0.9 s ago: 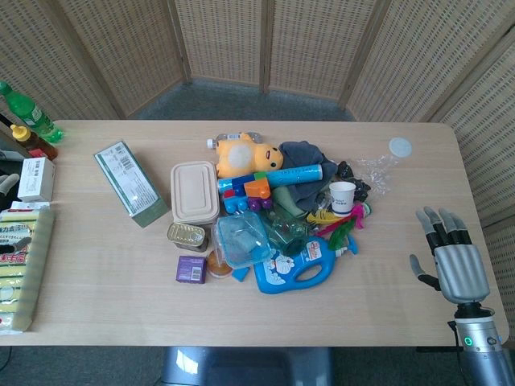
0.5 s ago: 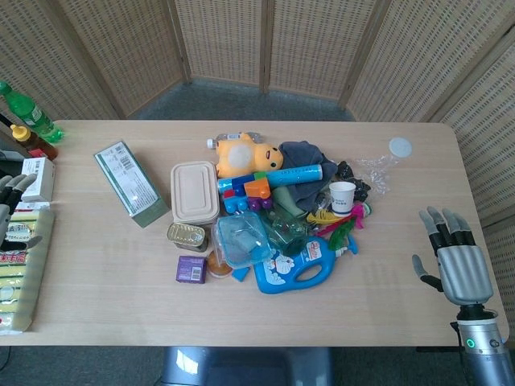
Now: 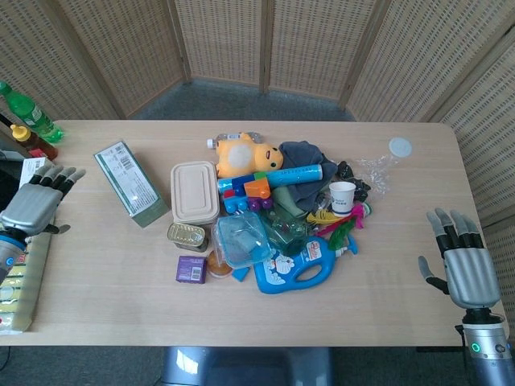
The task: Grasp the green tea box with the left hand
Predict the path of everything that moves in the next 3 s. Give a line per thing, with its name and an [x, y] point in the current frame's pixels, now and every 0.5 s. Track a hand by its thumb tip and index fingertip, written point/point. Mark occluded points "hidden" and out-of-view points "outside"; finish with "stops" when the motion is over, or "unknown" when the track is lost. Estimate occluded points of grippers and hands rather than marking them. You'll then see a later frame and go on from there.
green tea box: [131, 184] [131, 184] [131, 184] [134, 181] [138, 178] [135, 179] [139, 165]
beige lidded container: [195, 192] [195, 192] [195, 192] [195, 192] [200, 186] [201, 185] [207, 177]
yellow plush toy: [248, 157] [248, 157] [248, 157] [248, 157] [254, 153] [255, 152] [260, 150]
blue tube: [270, 179] [270, 179] [270, 179] [270, 179] [276, 177] [277, 177] [282, 175]
dark blue cloth: [306, 173] [306, 173] [306, 173] [306, 173] [310, 170] [311, 170] [316, 168]
left robot hand: [69, 227]/[85, 171] [98, 218]/[121, 170] [119, 211]/[144, 167] [134, 207]/[160, 166] [145, 203]/[167, 169] [149, 202]/[166, 169] [149, 190]/[166, 152]
right robot hand: [421, 257]/[429, 212] [443, 260]/[456, 215] [453, 261]/[469, 216] [460, 263]/[478, 218] stops

